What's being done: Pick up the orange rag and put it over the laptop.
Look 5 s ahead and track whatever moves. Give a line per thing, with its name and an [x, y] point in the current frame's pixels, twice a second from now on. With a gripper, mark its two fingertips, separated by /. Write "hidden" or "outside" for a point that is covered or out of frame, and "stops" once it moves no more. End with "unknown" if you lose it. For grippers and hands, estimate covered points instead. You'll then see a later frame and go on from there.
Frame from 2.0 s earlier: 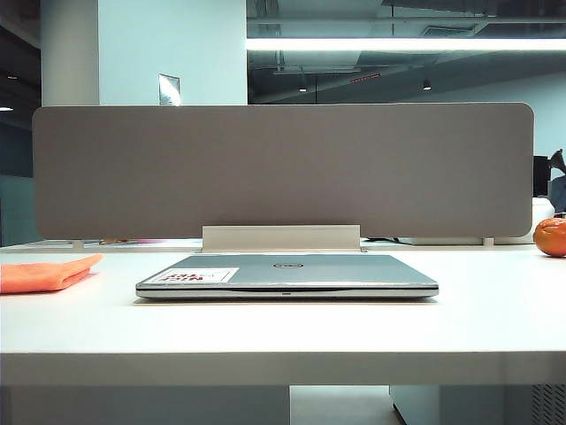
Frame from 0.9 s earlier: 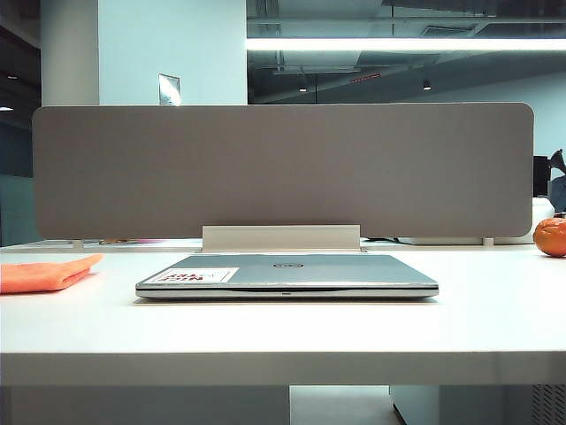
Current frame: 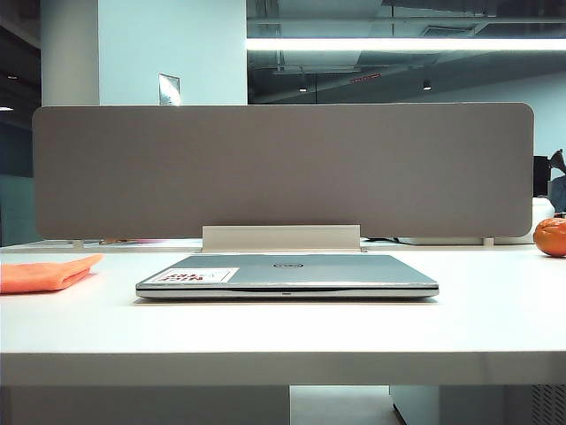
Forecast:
robot's left gripper: outside outside outside outside outside outside [2, 120]/[5, 120] outside outside outside outside

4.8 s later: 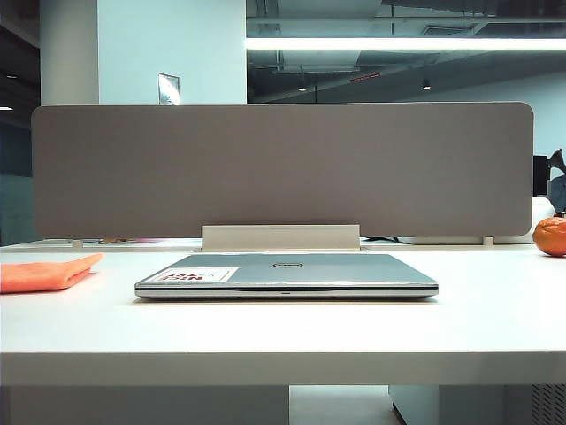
orange rag: [38, 275] [41, 270] [51, 237] [123, 183] [208, 189] [241, 215] [225, 238] [224, 254] [225, 259] stops
robot's left gripper: outside outside [17, 215]/[20, 213] [120, 123]/[121, 121] [204, 104]/[206, 102] [243, 156]/[245, 154] [214, 201]/[216, 199] [184, 217]/[223, 195] [142, 165]/[146, 164] [99, 121]/[102, 120] [25, 116]/[28, 116]

